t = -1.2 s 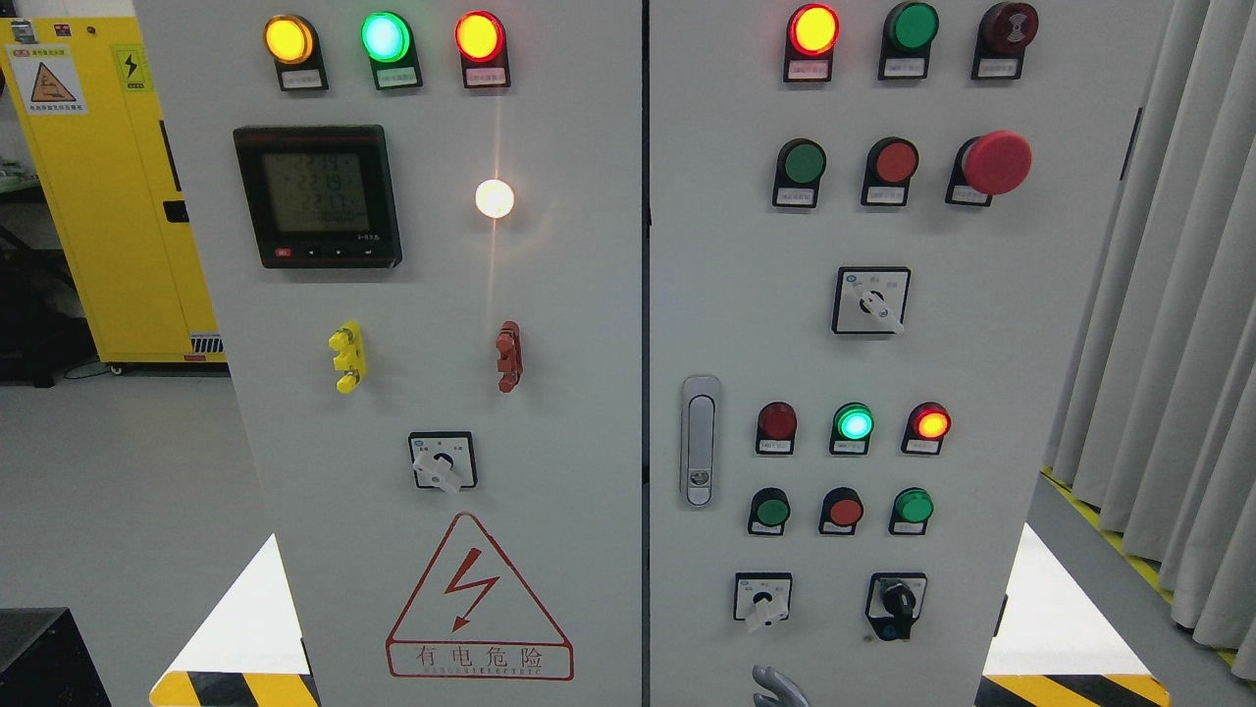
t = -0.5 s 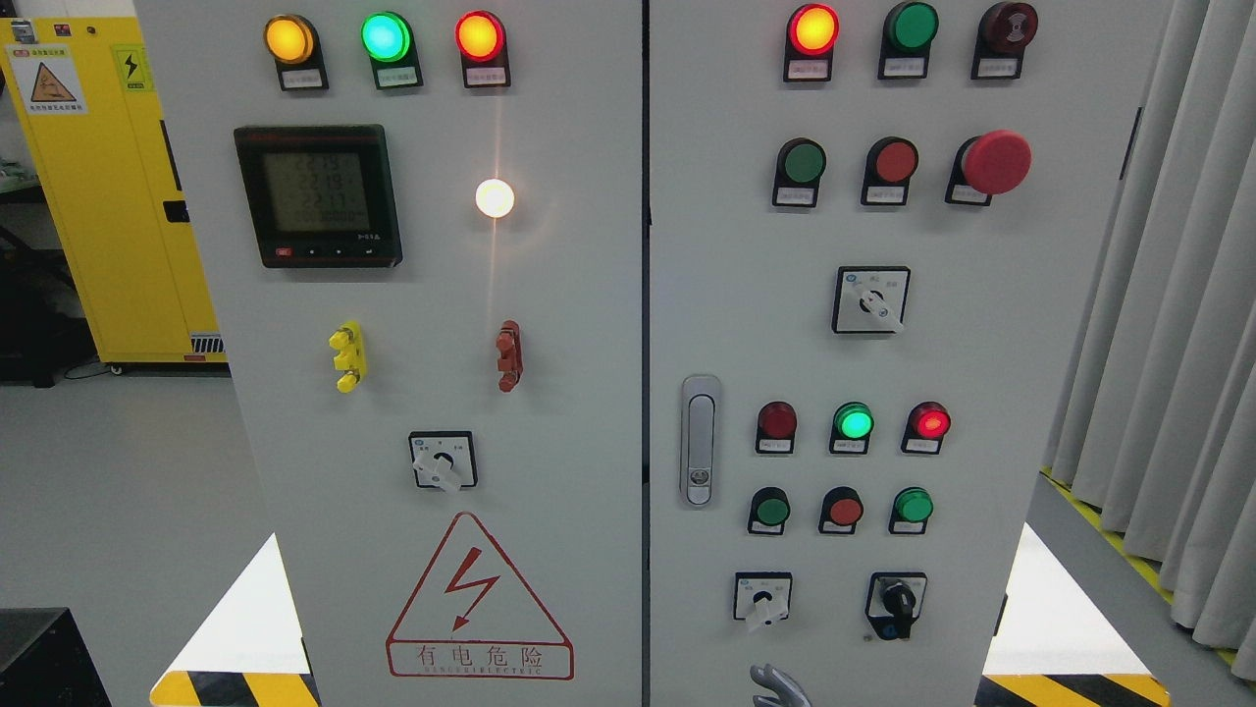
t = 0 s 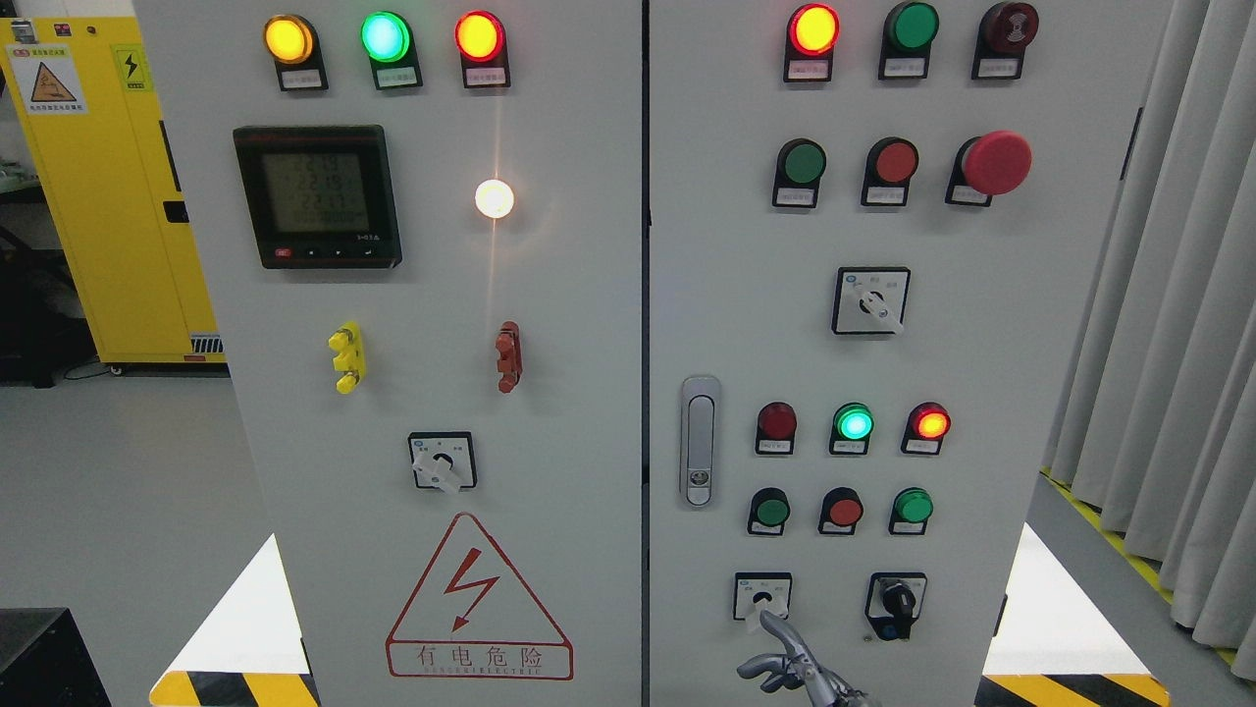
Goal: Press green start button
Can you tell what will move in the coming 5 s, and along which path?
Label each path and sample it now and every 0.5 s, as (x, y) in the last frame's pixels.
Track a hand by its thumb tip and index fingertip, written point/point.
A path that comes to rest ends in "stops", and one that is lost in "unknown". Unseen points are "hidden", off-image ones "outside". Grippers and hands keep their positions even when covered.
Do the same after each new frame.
robot hand: (754, 705)/(763, 615) (755, 675)/(761, 582) (756, 644)/(759, 549) (759, 617)/(758, 521) (767, 608)/(763, 517) (772, 603)/(768, 513) (773, 601)/(771, 511) (773, 601)/(771, 511) (772, 603)/(768, 513) (776, 614)/(784, 518) (778, 644)/(798, 540)

